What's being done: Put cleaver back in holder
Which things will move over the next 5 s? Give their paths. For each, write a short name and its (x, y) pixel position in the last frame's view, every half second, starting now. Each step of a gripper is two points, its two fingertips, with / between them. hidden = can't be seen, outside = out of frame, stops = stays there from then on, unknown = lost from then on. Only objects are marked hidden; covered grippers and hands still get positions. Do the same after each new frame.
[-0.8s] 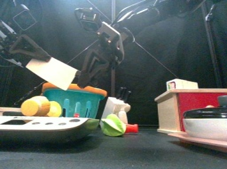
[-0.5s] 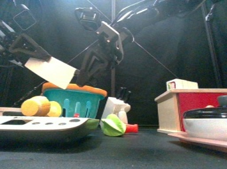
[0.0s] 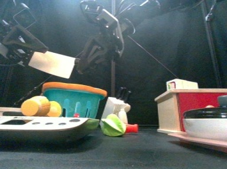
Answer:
toy cleaver with black handle: (57, 65) (77, 58) (93, 50) (103, 52) (111, 67) (119, 79) (122, 82) (122, 83) (124, 86) (123, 87) (121, 87)
left gripper: (47, 50)/(45, 56) (58, 45)/(58, 54) (65, 41)/(66, 50) (65, 41)/(67, 50) (62, 46)/(65, 54) (61, 48)/(64, 56) stops
right gripper: (80, 72)/(83, 69) (99, 62)/(102, 60) (110, 49)/(113, 48) (114, 47)/(117, 47) (119, 61)/(122, 61) (126, 72)/(129, 72) (128, 74)/(131, 74) (129, 76)/(132, 76) (131, 79)/(134, 78) (131, 81)/(134, 80) (128, 80)/(131, 80)

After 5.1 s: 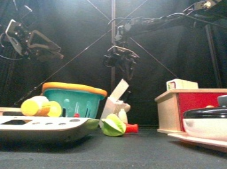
toy cleaver with black handle: (121, 87) (120, 88) (119, 89) (118, 91) (115, 94) (111, 99) (110, 102) stops
left gripper: (61, 49)/(63, 57) (61, 50)/(63, 57) (61, 50)/(63, 57) (61, 50)/(63, 57) (61, 50)/(63, 57) (61, 50)/(63, 57) (61, 50)/(63, 57) (59, 50)/(62, 58) (54, 45)/(59, 54) (50, 40)/(57, 50) (47, 37)/(55, 48)
right gripper: (128, 80)/(131, 79) (126, 80)/(128, 80) (124, 81)/(126, 81) (121, 82)/(124, 82) (118, 82)/(121, 82) (114, 83)/(117, 83) (112, 81)/(119, 81) (114, 74)/(124, 74) (127, 69)/(135, 69) (140, 63)/(146, 64) (147, 60)/(152, 61)

